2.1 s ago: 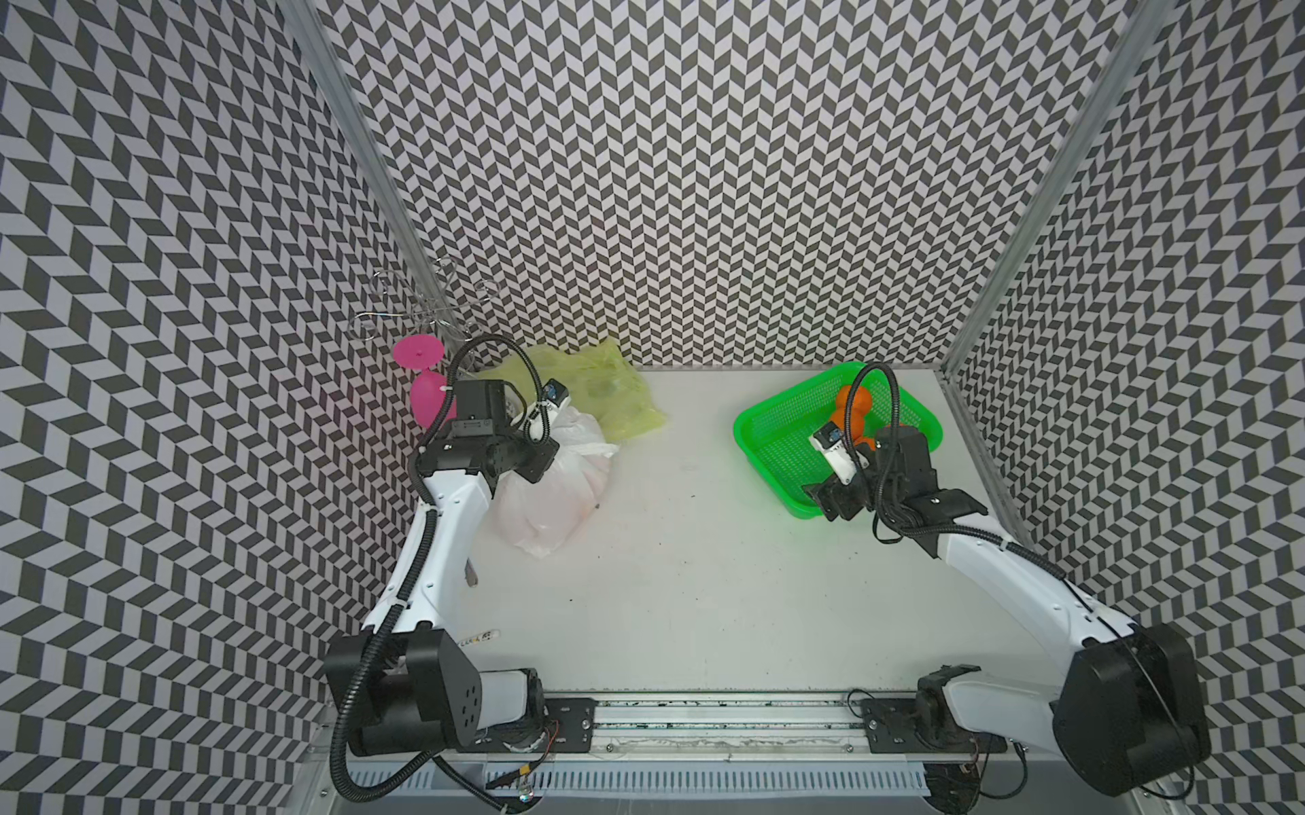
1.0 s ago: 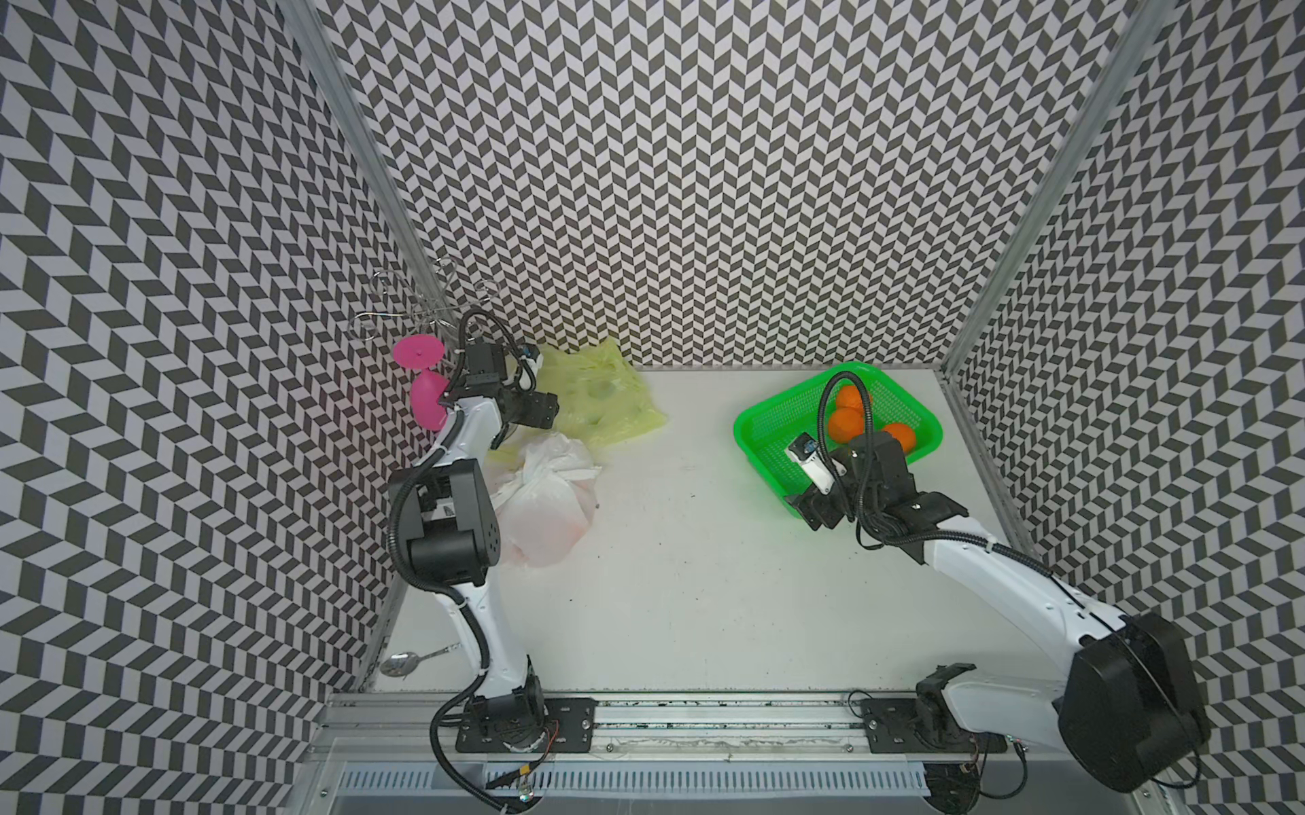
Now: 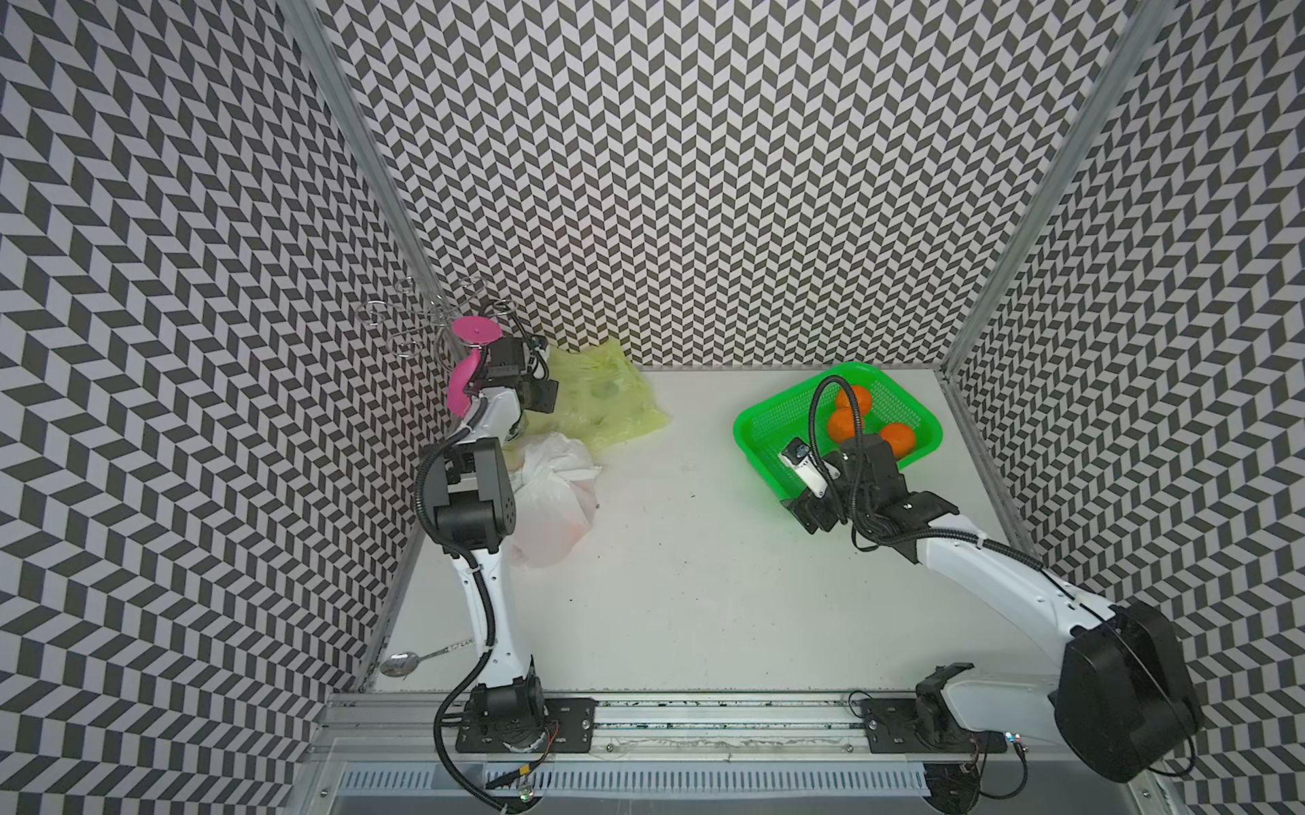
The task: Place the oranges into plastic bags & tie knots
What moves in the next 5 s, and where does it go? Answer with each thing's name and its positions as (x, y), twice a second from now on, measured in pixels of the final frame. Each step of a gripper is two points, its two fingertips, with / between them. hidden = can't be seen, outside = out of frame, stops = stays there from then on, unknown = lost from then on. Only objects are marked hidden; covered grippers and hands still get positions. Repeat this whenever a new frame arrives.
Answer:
yellow plastic bag: (581, 395) (581, 395) (581, 395) (581, 395) (582, 397) (629, 376) (673, 370) (684, 396) (695, 418) (737, 427) (742, 430)
pink plastic goblet: (471, 369) (443, 391) (452, 391) (461, 391) stops
robot's left gripper: (533, 389)/(555, 394) (520, 389)/(548, 394) (525, 381)/(559, 391) (545, 382)/(578, 400) (612, 410)/(634, 428) (675, 372)/(677, 373) (696, 334)/(697, 333) (704, 334)/(706, 333) (685, 337)/(702, 339) (672, 412)/(692, 456) (704, 451)/(717, 500)
robot's right gripper: (782, 502)/(809, 468) (781, 504)/(808, 470) (779, 506)/(806, 472) (779, 507)/(805, 472) (778, 508)/(804, 472) (788, 493)/(818, 459) (754, 419)/(781, 382) (704, 411)/(715, 386) (730, 394)/(730, 393) (752, 396)/(752, 395) (754, 391)/(754, 391)

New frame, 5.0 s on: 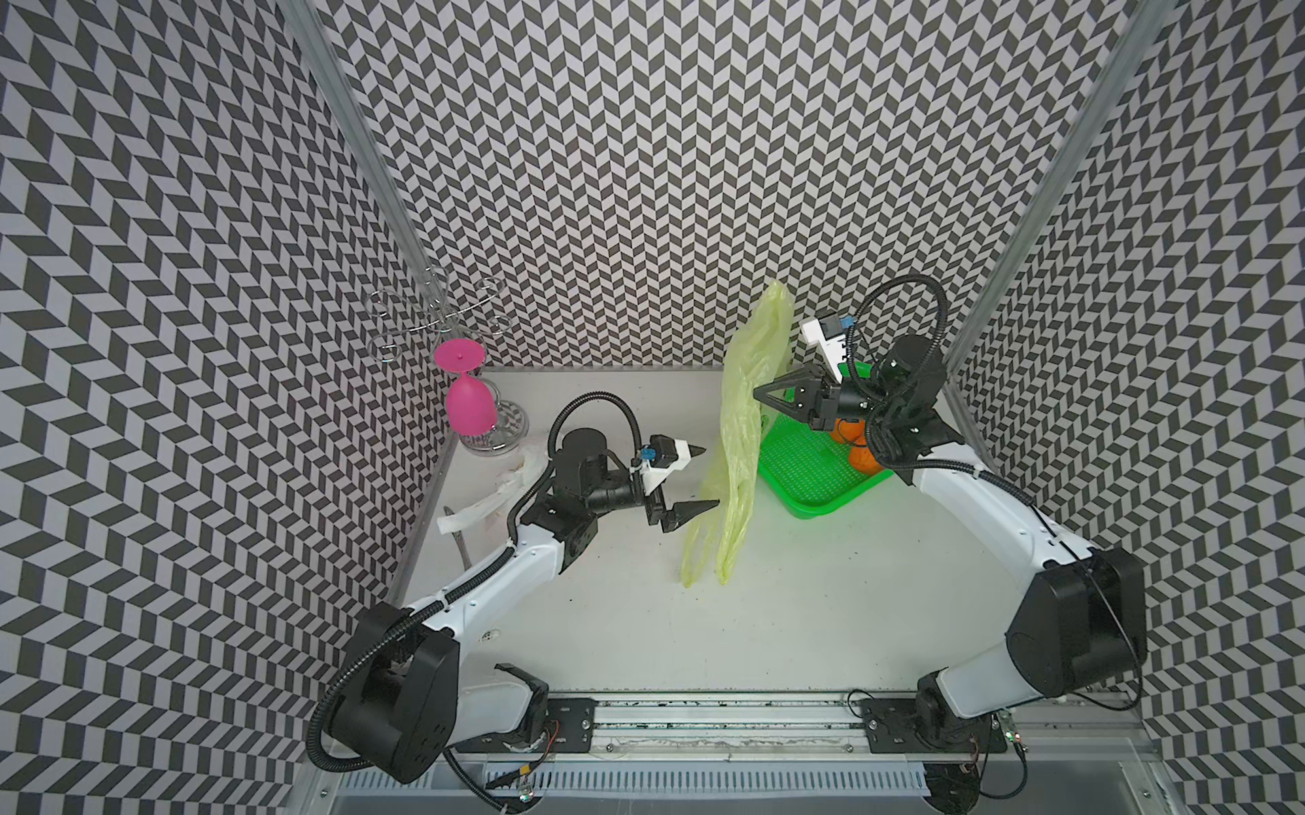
yellow plastic bag: (742, 430) (742, 428) (744, 422) (722, 430) (693, 425) (704, 448) (707, 434) (702, 425) (686, 432) (680, 440) (682, 445)
robot's left gripper: (704, 451)/(717, 500) (710, 456)/(719, 483) (723, 465)/(728, 478) (687, 419)/(688, 420) (666, 395)/(666, 395) (689, 417)/(690, 417) (683, 420)/(683, 421) (658, 402)/(659, 402) stops
robot's right gripper: (754, 391)/(754, 391) (755, 388)/(754, 387) (753, 389)/(753, 388) (772, 350)/(786, 343) (733, 426)/(750, 390) (700, 437)/(709, 414) (731, 404)/(733, 403) (751, 419)/(770, 408) (819, 396)/(857, 377) (822, 412)/(861, 394) (827, 435)/(860, 418)

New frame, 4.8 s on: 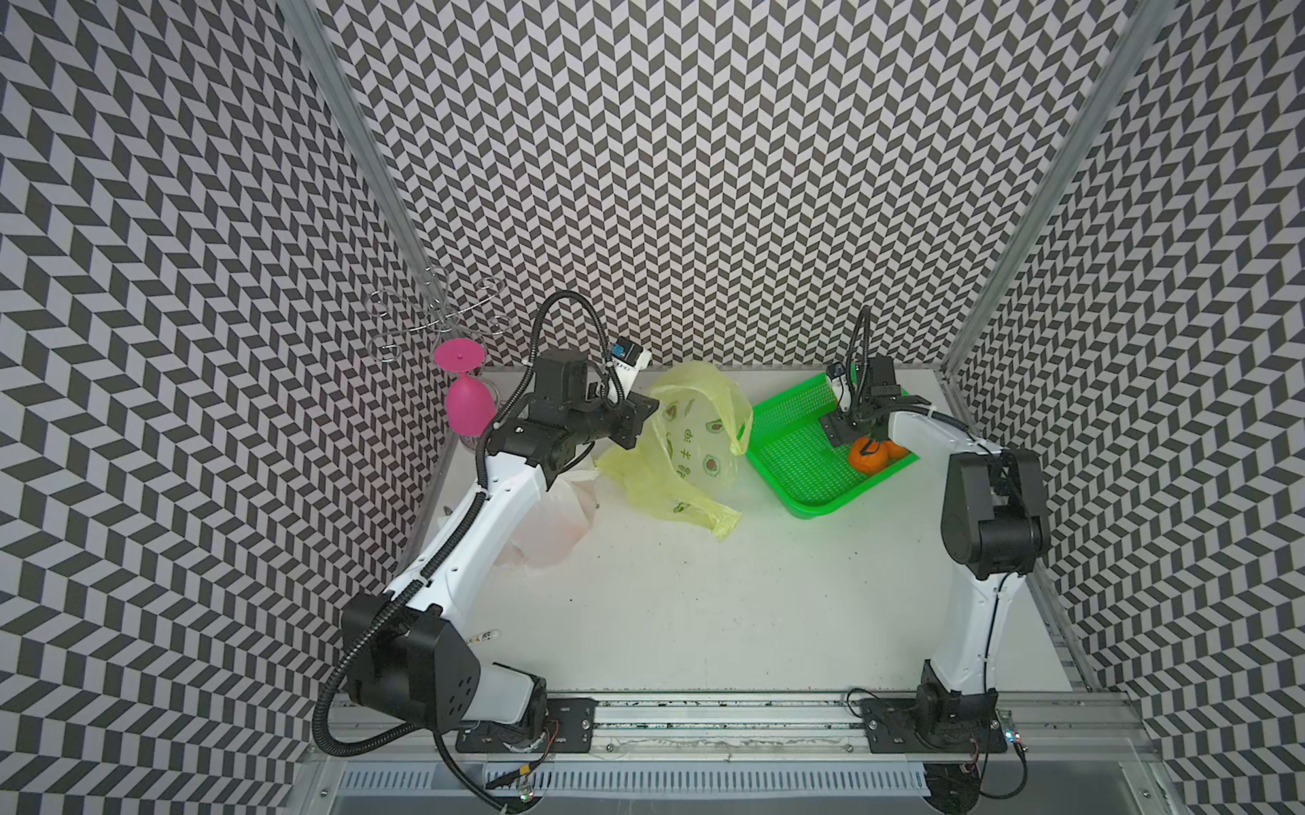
yellow plastic bag: (681, 446) (683, 444) (681, 454) (679, 465) (688, 475) (690, 486) (684, 487) (677, 482) stops
orange: (846, 426) (842, 426) (834, 424) (726, 481) (716, 472) (707, 478) (648, 492) (633, 492) stops
robot's left gripper: (657, 404)/(658, 404) (659, 404)/(659, 405) (662, 414)/(662, 414) (667, 421)/(668, 421) (675, 428)/(676, 429) (687, 437)/(687, 437) (681, 435)/(682, 435) (673, 429)/(673, 429) (662, 424)/(662, 425) stops
robot's right gripper: (827, 428)/(864, 409) (825, 435)/(851, 421) (817, 438)/(838, 413) (720, 504)/(718, 459) (698, 482)/(712, 448) (695, 494)/(706, 460) (699, 505)/(710, 458) (717, 480)/(730, 427) (821, 399)/(856, 366) (839, 428)/(877, 409) (845, 452)/(883, 431)

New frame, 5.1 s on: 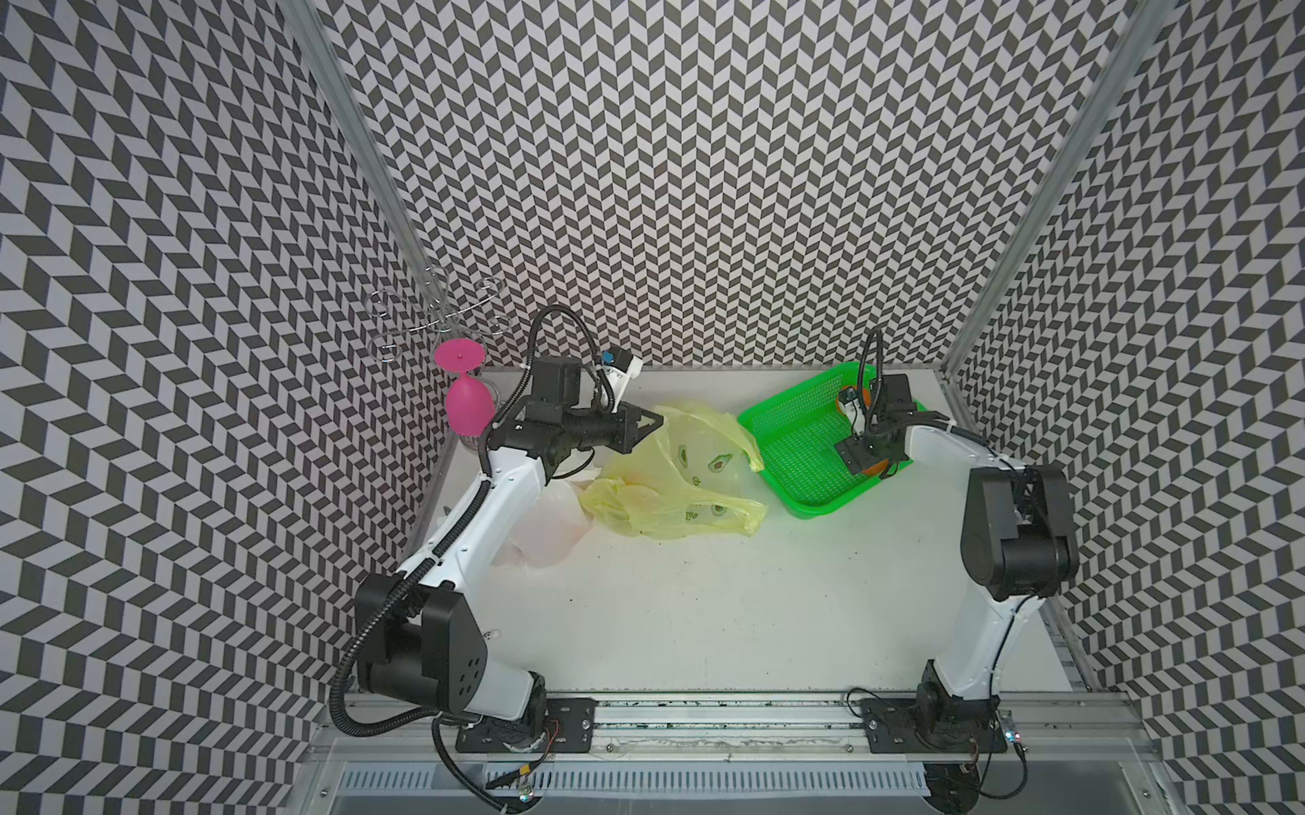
orange: (630, 493) (630, 493) (630, 493) (630, 493) (633, 488) (634, 490) (646, 513) stops
orange: (869, 456) (865, 453) (811, 425) (723, 453) (699, 471) (657, 498) (671, 526) stops
robot's right gripper: (846, 457)/(882, 436) (841, 458)/(868, 442) (789, 435)/(807, 404) (695, 482)/(703, 447) (684, 494)/(696, 463) (690, 494)/(704, 450) (759, 455)/(774, 406) (832, 387)/(873, 368) (832, 395)/(870, 374) (838, 410)/(862, 394) (820, 427)/(842, 404)

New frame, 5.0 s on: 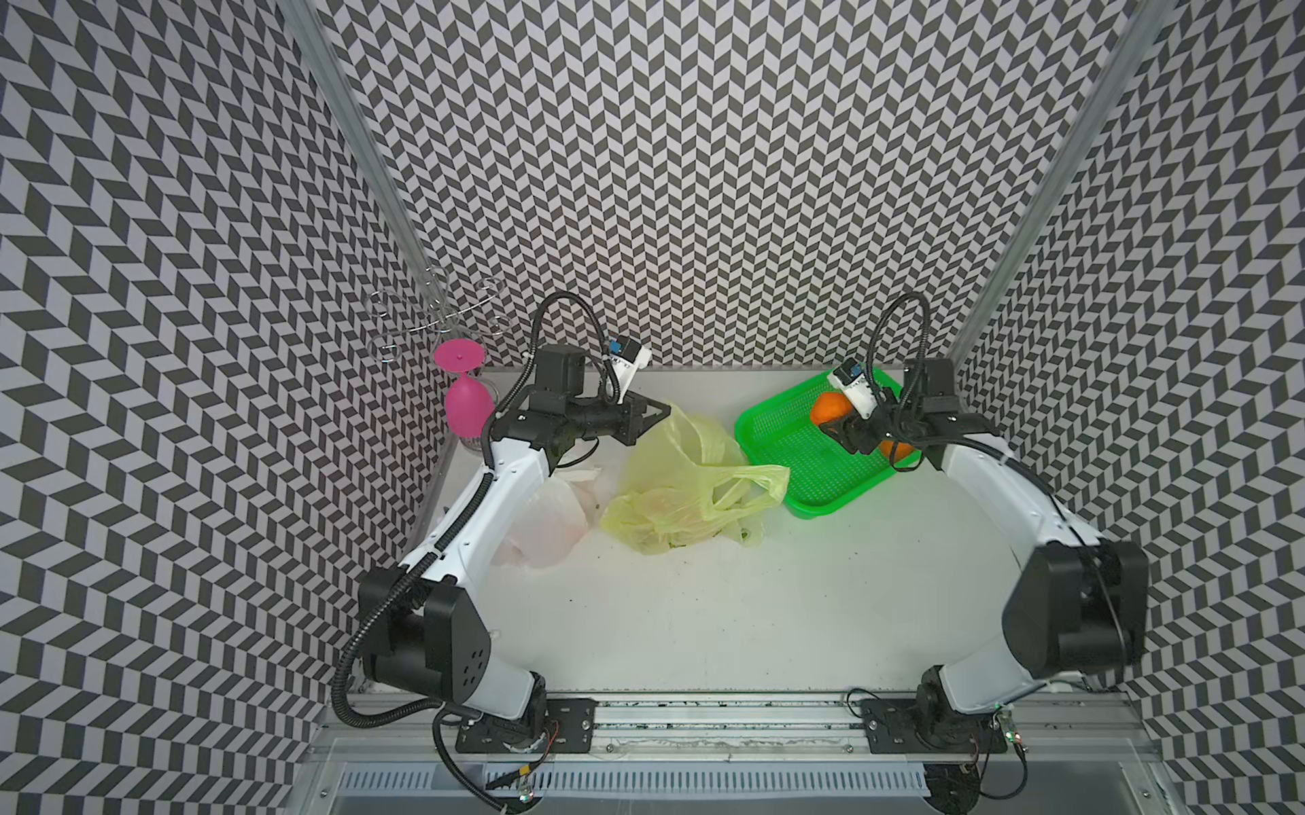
yellow plastic bag: (687, 487) (683, 489) (681, 487) (686, 490) (689, 489) (696, 488) (701, 481) (720, 473) stops
orange: (642, 513) (642, 513) (648, 506) (650, 502) (650, 499) (652, 490) (661, 490) (685, 507) stops
orange: (669, 524) (669, 524) (667, 524) (670, 525) (673, 526) (681, 527) (686, 524) (701, 524) stops
orange: (832, 412) (771, 526) (733, 477) (713, 472) (729, 514) (701, 540) (709, 523) (728, 477) stops
robot's left gripper: (670, 410)/(670, 410) (672, 414)/(673, 414) (680, 426)/(681, 426) (689, 428)/(689, 428) (681, 423)/(682, 423) (669, 416)/(670, 416) (661, 406)/(661, 406) (657, 402)/(658, 402) stops
robot's right gripper: (820, 427)/(842, 404) (768, 543)/(769, 508) (725, 497)/(733, 466) (701, 493)/(715, 468) (699, 496)/(719, 458) (734, 510)/(747, 469) (772, 528)/(777, 487) (789, 506)/(800, 462) (770, 547)/(769, 502) (846, 434)/(882, 406) (868, 434)/(908, 414)

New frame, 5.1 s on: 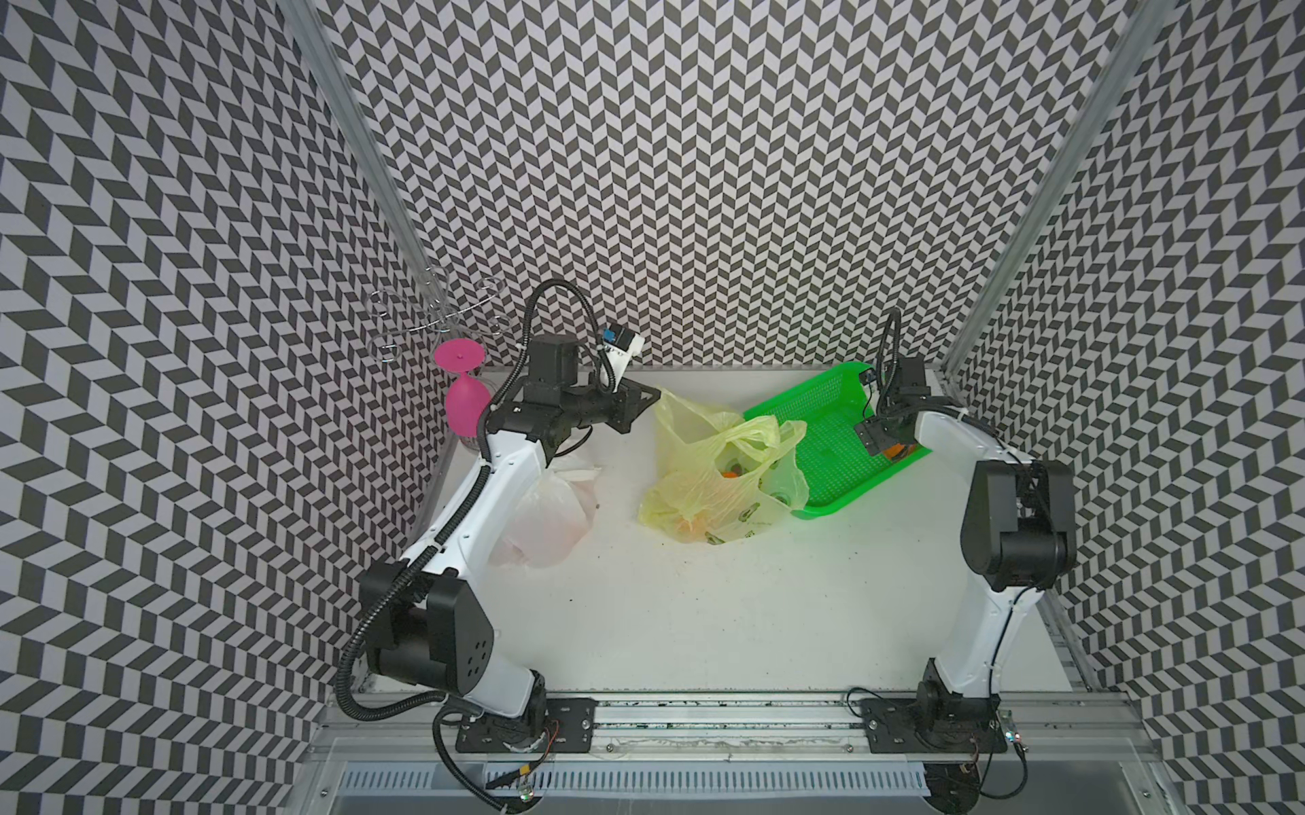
orange: (730, 471) (730, 471) (730, 472) (728, 483) (726, 499) stops
orange: (897, 440) (895, 440) (875, 441) (821, 469) (730, 458) (730, 479) (731, 477) (732, 465) stops
robot's right gripper: (871, 437)/(911, 416) (877, 452)/(910, 434) (855, 446)/(883, 430) (811, 499)/(821, 466) (716, 476)/(726, 446) (702, 476)/(723, 441) (729, 510)/(736, 466) (770, 502)/(779, 459) (788, 478)/(803, 423) (760, 468)/(767, 417) (762, 441)/(768, 423)

